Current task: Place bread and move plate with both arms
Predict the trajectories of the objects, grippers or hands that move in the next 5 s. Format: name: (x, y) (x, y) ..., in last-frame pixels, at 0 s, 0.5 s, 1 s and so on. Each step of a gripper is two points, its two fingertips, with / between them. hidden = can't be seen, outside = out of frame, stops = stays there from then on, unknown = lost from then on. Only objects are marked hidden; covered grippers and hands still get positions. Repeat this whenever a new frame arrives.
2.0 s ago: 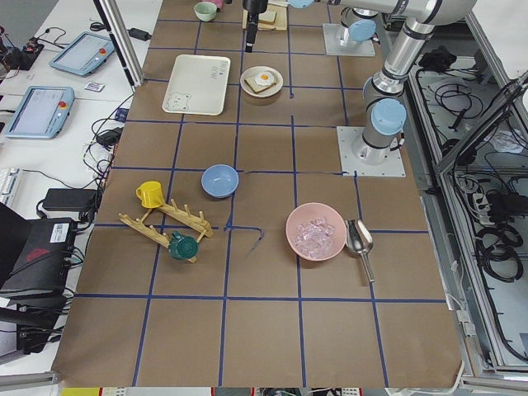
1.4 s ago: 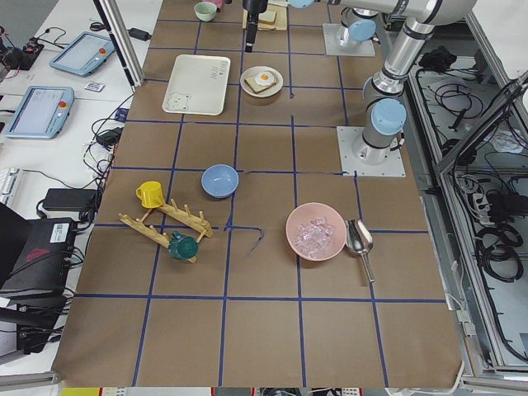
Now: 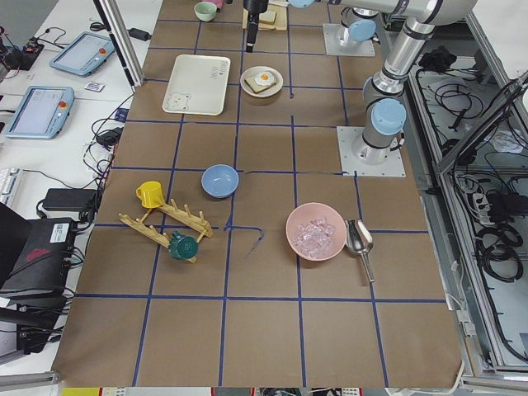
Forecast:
robot's right gripper: outside outside outside outside outside outside outside (252, 7)/outside (252, 15)/(257, 7) (253, 19)/(258, 11) (254, 20)/(259, 13)

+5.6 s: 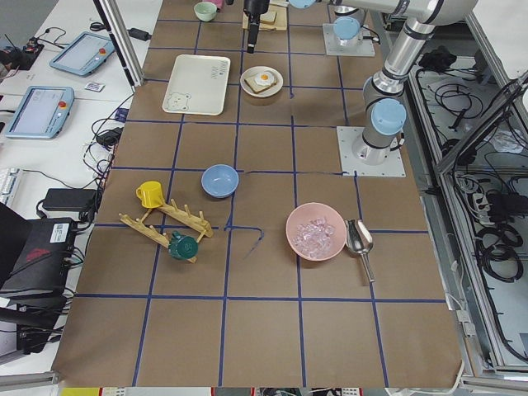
plain bread slice: (266, 17) (266, 16) (266, 16) (266, 21) (267, 33) (269, 44) (268, 55) (267, 66) (266, 76) stops
robot's left gripper: (250, 54)/(251, 40) (251, 54)/(251, 40) (252, 54)/(253, 40) (252, 54)/(253, 40) (252, 54)/(253, 40) (252, 54)/(253, 40) (252, 55)/(253, 40) (252, 55)/(253, 40) (252, 54)/(253, 40) (252, 65)/(253, 50) (261, 84)/(259, 69)
robot's right gripper: (255, 20)/(259, 15) (256, 19)/(257, 18) (253, 14)/(254, 14) (252, 2)/(252, 2) (250, 8)/(250, 7) (257, 32)/(258, 32) (262, 51)/(262, 51) (261, 63)/(261, 63) (257, 67)/(260, 64) (244, 59)/(252, 52) (237, 34)/(247, 23)

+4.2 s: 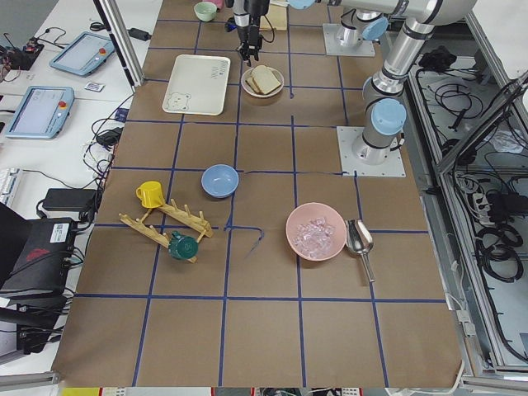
plain bread slice: (266, 80) (266, 80) (266, 80) (266, 80) (265, 80) (261, 81) (257, 82) (252, 81) (246, 77) hidden hidden
round cream plate: (262, 82) (262, 82) (262, 82) (262, 82) (262, 82) (259, 83) (256, 84) (250, 83) (243, 80) (231, 79) (217, 78)
bread slice with fried egg: (262, 82) (262, 82) (262, 82) (262, 82) (261, 82) (258, 83) (255, 84) (250, 82) (243, 80) hidden hidden
robot's left gripper: (251, 56)/(252, 41) (255, 72)/(255, 57) (266, 89)/(261, 74) (279, 99)/(269, 86) (278, 104)/(268, 92) (275, 105)/(269, 97) (269, 101)/(268, 99) (261, 95)/(260, 93) (251, 88)/(250, 86) (235, 80)/(235, 79) (220, 80)/(220, 78)
robot's right gripper: (252, 66)/(257, 62) (240, 51)/(249, 42) (240, 26)/(248, 14) (254, 8)/outside outside outside outside stops

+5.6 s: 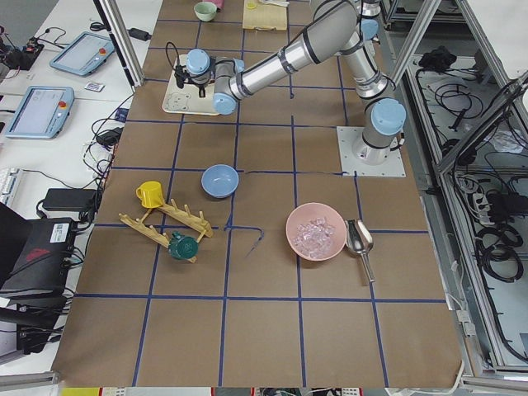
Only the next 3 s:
robot's left gripper: (203, 89)/(203, 87) (201, 93)/(201, 91) (201, 95)/(200, 80) (213, 83)/(210, 63) (241, 65)/(238, 46) (259, 56)/(257, 39) (255, 56)/(255, 39)

